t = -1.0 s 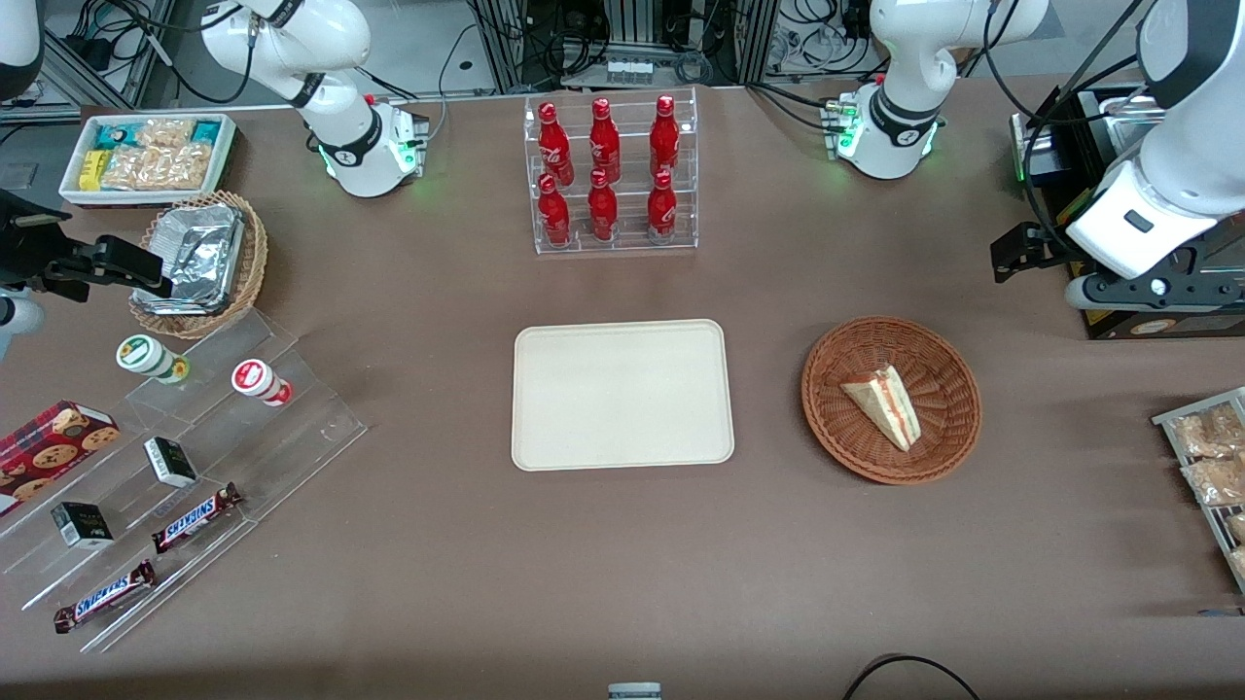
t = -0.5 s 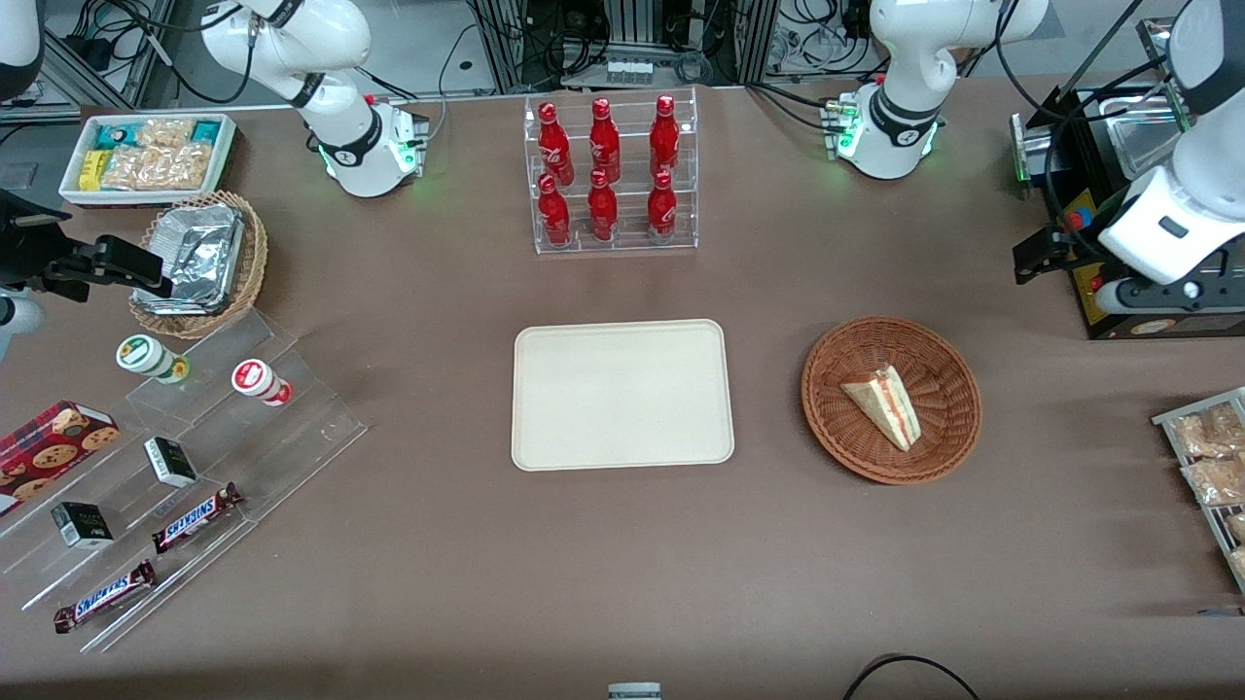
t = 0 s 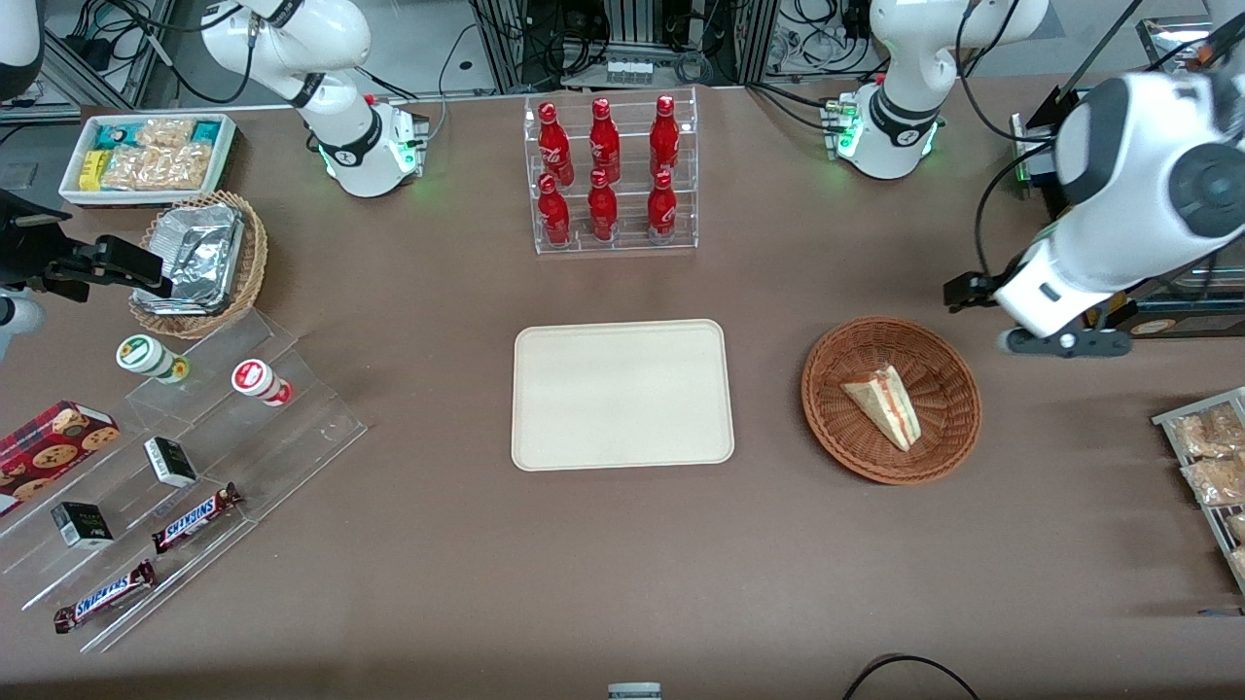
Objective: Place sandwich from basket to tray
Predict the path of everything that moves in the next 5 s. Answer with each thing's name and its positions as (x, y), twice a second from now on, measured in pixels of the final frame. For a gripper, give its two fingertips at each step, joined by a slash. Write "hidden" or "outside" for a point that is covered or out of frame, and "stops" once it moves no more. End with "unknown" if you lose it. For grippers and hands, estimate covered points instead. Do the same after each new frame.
triangular sandwich: (885, 404) (885, 404) (885, 404) (885, 404) (885, 404) (880, 403) (838, 400) (738, 395) (664, 390) (630, 386) (620, 384)
gripper: (954, 306)/(1022, 308) (904, 334)/(963, 326) (874, 377)/(917, 347) (868, 398)/(903, 363) (862, 402)/(891, 368) (871, 394)/(883, 380) (828, 376)/(837, 369) (725, 359)/(735, 354) (649, 356)/(659, 353) (622, 351)/(632, 349) (616, 356)/(625, 354)

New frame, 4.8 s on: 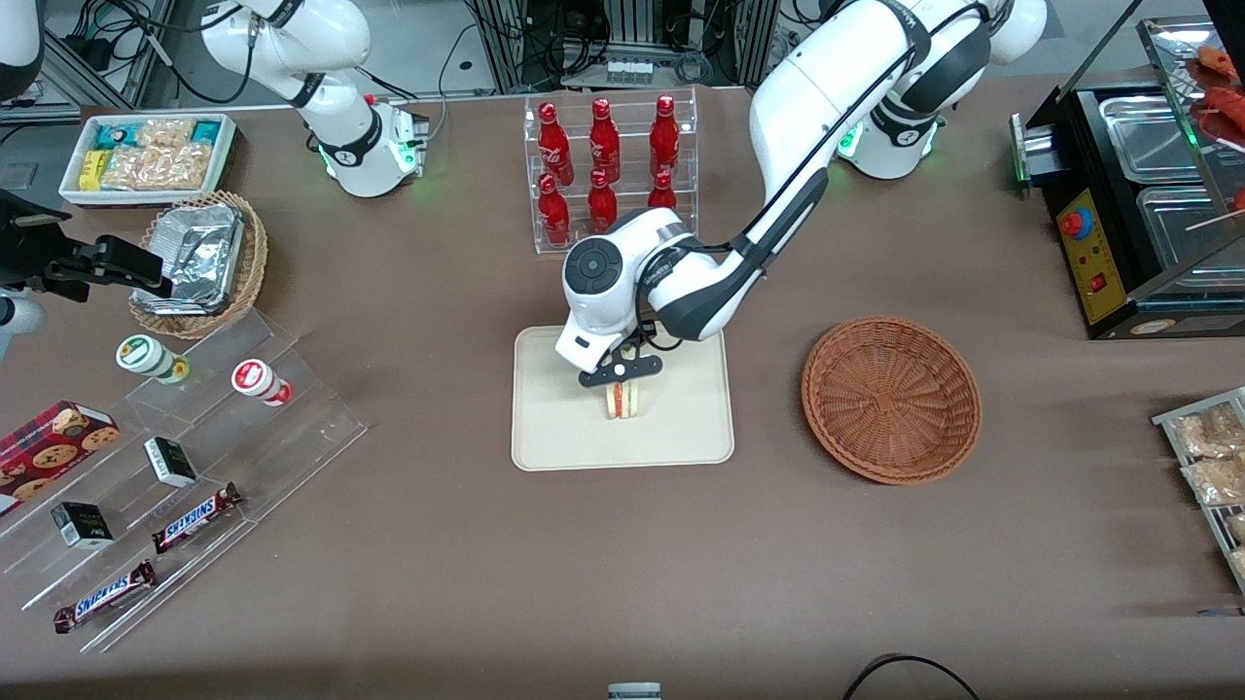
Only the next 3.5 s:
gripper: (616, 354)/(626, 352) (615, 357)/(625, 355) (594, 364)/(637, 352) (610, 359)/(666, 344) (719, 379)/(781, 365) (817, 363)/(884, 356) (915, 321)/(988, 323) (987, 274)/(1065, 281)

